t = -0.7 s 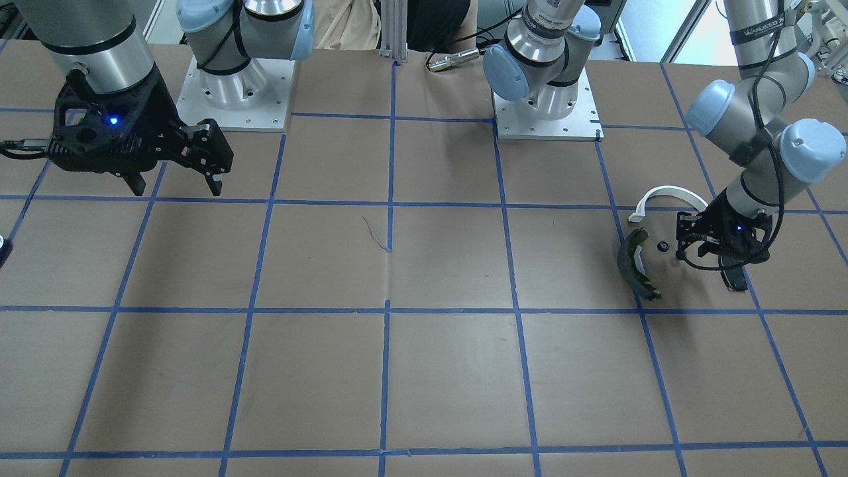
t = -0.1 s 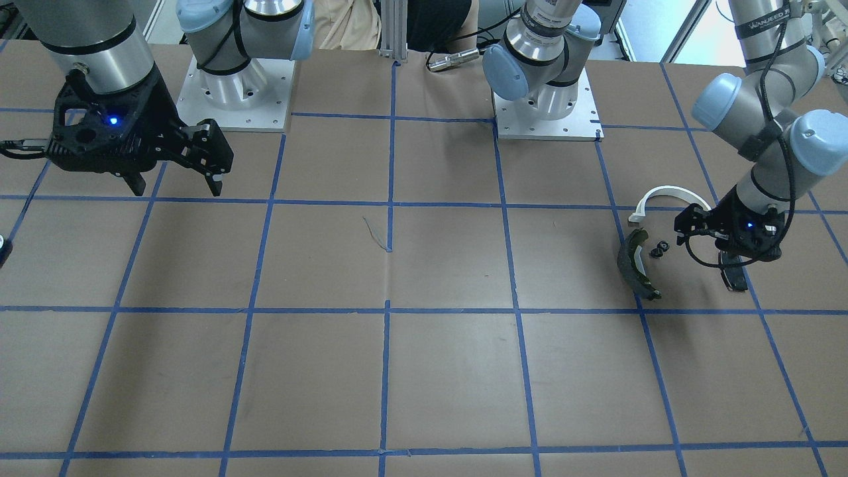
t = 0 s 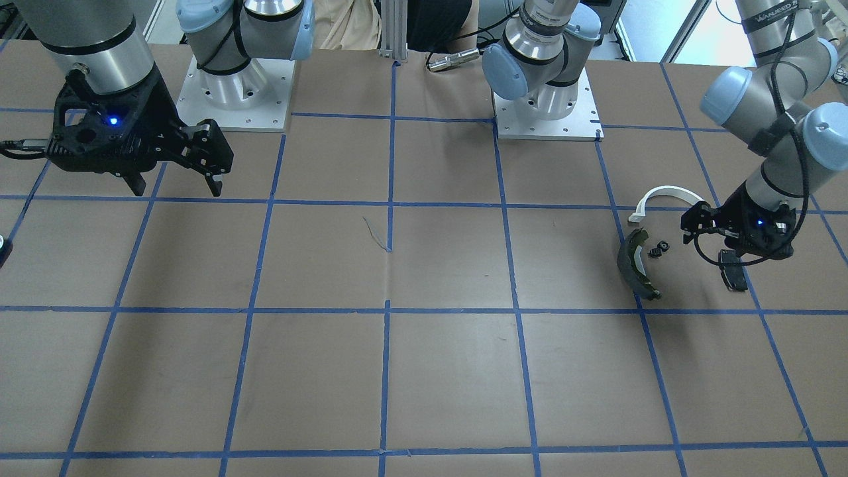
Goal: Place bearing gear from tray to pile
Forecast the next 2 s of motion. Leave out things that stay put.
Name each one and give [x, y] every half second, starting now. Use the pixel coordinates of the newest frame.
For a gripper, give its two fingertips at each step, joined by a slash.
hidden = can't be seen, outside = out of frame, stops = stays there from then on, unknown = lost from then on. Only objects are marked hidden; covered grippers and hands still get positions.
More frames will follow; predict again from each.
robot's left gripper: [733, 254]/[685, 242] [722, 227]/[667, 221] [637, 197]/[574, 198] [590, 201]/[527, 204] [587, 204]/[525, 207]

